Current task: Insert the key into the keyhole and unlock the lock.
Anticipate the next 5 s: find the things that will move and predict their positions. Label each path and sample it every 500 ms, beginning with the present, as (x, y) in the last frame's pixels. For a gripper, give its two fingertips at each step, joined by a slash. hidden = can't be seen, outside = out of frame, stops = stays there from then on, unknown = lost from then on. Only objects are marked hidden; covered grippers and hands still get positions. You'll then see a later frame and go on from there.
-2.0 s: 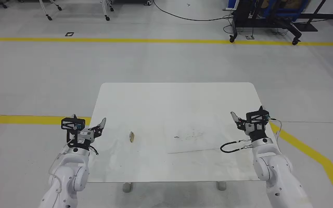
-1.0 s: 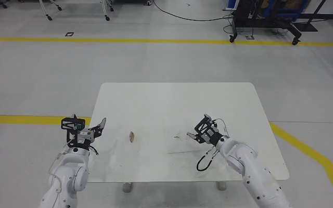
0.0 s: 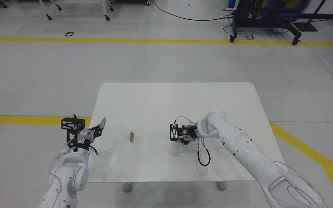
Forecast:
small metal key: hidden (175, 133) (182, 131) (181, 131) (181, 129) (184, 125) (188, 118) (190, 113) (191, 105) (181, 100) (172, 99)
thin white sheet: (191, 135) (189, 133) (194, 133) (193, 132) (193, 131) (196, 131) (198, 134) stops
robot's left gripper: (75, 116)/(108, 120) (75, 116)/(109, 120) (75, 116)/(109, 120) (100, 103)/(132, 115) (156, 98)/(177, 120) (158, 101)/(175, 121) (154, 92)/(173, 111) (143, 85)/(167, 99) (148, 90)/(167, 96) (163, 98)/(161, 95) (168, 100)/(170, 101)
robot's right gripper: (175, 142)/(175, 135) (174, 135)/(174, 135) (181, 131)/(181, 130) (180, 129)/(180, 129) (181, 128)/(181, 127) (182, 125)/(183, 125) (189, 115)/(189, 115) (191, 111)/(191, 111) (194, 102)/(194, 102) (184, 97)/(184, 97) (176, 96)/(176, 96)

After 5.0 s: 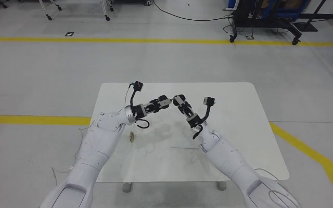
small metal key: (172, 99) (172, 99) (171, 99) (171, 101) (173, 109) (175, 117) (181, 118) (189, 114) (198, 110) (201, 109) (201, 109)
robot's left gripper: (168, 100)/(170, 101) (167, 98)/(170, 99) (171, 100)/(172, 100) (169, 98)/(169, 98) (168, 98)/(169, 98) (176, 121)/(176, 121) (175, 119)/(175, 119) (176, 119)/(176, 119) (163, 102)/(169, 109) (148, 91)/(161, 101) (112, 117)/(136, 133)
robot's right gripper: (176, 96)/(176, 96) (176, 94)/(176, 94) (173, 96)/(173, 96) (174, 97)/(174, 97) (180, 98)/(179, 98) (180, 121)/(182, 114) (177, 119)/(177, 117) (176, 119)/(176, 119) (192, 114)/(192, 114) (203, 111)/(203, 111) (203, 111)/(203, 111)

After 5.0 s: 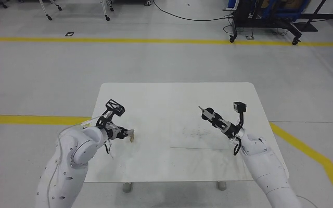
small metal key: (201, 109) (201, 109) (201, 109) (201, 109) (201, 109) (199, 107) (193, 99) (184, 96) (176, 95) (173, 99) (170, 103)
brass padlock: (132, 137) hidden (133, 136) (134, 136) (136, 133) (149, 120) (161, 110) (170, 113) (169, 113) (162, 107) (161, 104)
robot's left gripper: (112, 117)/(136, 133) (122, 127)/(142, 141) (129, 136)/(134, 139) (132, 133)/(137, 137) (133, 134)/(133, 135) (145, 121)/(146, 121) (158, 106)/(159, 106) (170, 112)/(170, 112) (171, 111)/(171, 111) (166, 104)/(166, 104) (165, 100)/(165, 100)
robot's right gripper: (203, 111)/(203, 111) (203, 111)/(203, 111) (203, 111)/(203, 111) (203, 111)/(203, 111) (203, 111)/(203, 111) (203, 111)/(203, 111) (192, 101)/(192, 101) (187, 98)/(187, 98) (175, 99)/(175, 99) (176, 101)/(176, 101) (172, 115)/(172, 115)

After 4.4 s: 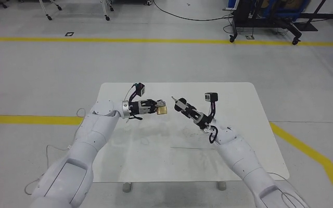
small metal key: (174, 99) (171, 102) (168, 105) (166, 108) (165, 107) stops
brass padlock: (162, 108) (161, 105) (160, 101) (160, 99) (160, 99) stops
robot's left gripper: (166, 104)/(166, 104) (165, 100)/(165, 100) (164, 97)/(164, 97) (162, 94)/(162, 94) (163, 95)/(163, 95) (163, 95)/(163, 95) (164, 97)/(164, 96) (161, 95)/(161, 94) (162, 96)/(162, 96) (162, 96)/(162, 96) (164, 97)/(164, 97)
robot's right gripper: (176, 101)/(176, 101) (172, 115)/(172, 115) (165, 117)/(165, 117) (166, 111)/(166, 111) (165, 109)/(165, 109) (164, 108)/(165, 108) (161, 109)/(162, 109) (160, 111)/(165, 113) (167, 105)/(159, 113) (163, 107)/(160, 109) (163, 107)/(163, 107)

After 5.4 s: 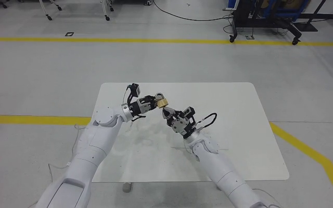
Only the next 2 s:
small metal key: (163, 107) (161, 112) (172, 123) (190, 134) (187, 135)
brass padlock: (162, 101) (162, 105) (171, 116) (183, 130) (181, 132)
robot's left gripper: (164, 97)/(164, 97) (163, 96)/(163, 96) (180, 116)/(180, 116) (179, 125)/(186, 121) (157, 96)/(169, 93)
robot's right gripper: (164, 106)/(164, 106) (167, 104)/(162, 108) (224, 100)/(208, 105) (224, 100)/(208, 105) (252, 94)/(229, 95)

